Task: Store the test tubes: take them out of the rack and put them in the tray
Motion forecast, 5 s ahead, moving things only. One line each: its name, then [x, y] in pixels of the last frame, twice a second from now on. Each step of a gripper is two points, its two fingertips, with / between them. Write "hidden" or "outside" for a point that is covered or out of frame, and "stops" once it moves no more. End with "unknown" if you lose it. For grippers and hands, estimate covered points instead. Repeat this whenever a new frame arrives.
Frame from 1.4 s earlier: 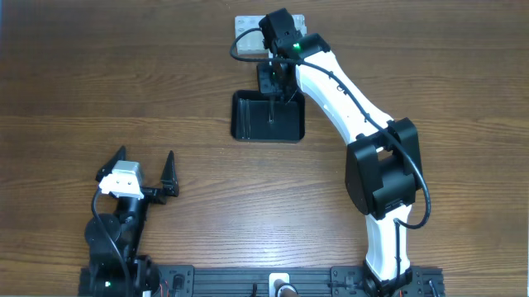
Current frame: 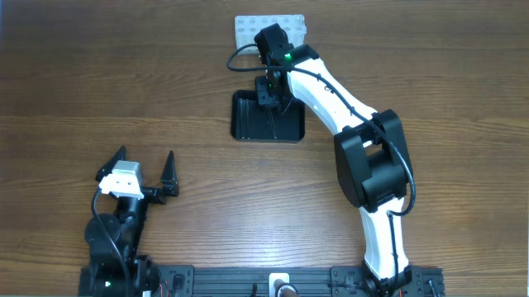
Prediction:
clear test tube: [300, 26] hidden hidden hidden hidden hidden hidden hidden [309, 21] [299, 60] [289, 99]
robot's right gripper: [268, 100]/[274, 100] [260, 79]/[279, 74] [282, 5]/outside [285, 10]/[310, 7] [291, 17]/[309, 15] [298, 16]/[302, 16] [299, 16]/[301, 16] outside outside [295, 69]/[297, 68] [287, 82]/[290, 82]

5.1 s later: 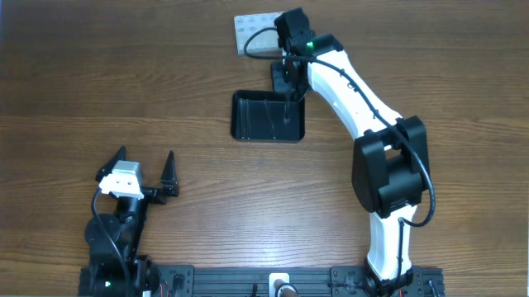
clear test tube: [287, 106] [287, 117] stops
robot's right gripper: [285, 85]/[287, 84] [284, 95]/[288, 95] [278, 98]/[290, 96] [305, 64]/[336, 60] [342, 72]/[389, 69] [356, 110]/[404, 111] [369, 141]/[414, 145] [362, 153]/[406, 154] [370, 150]/[417, 152] stops

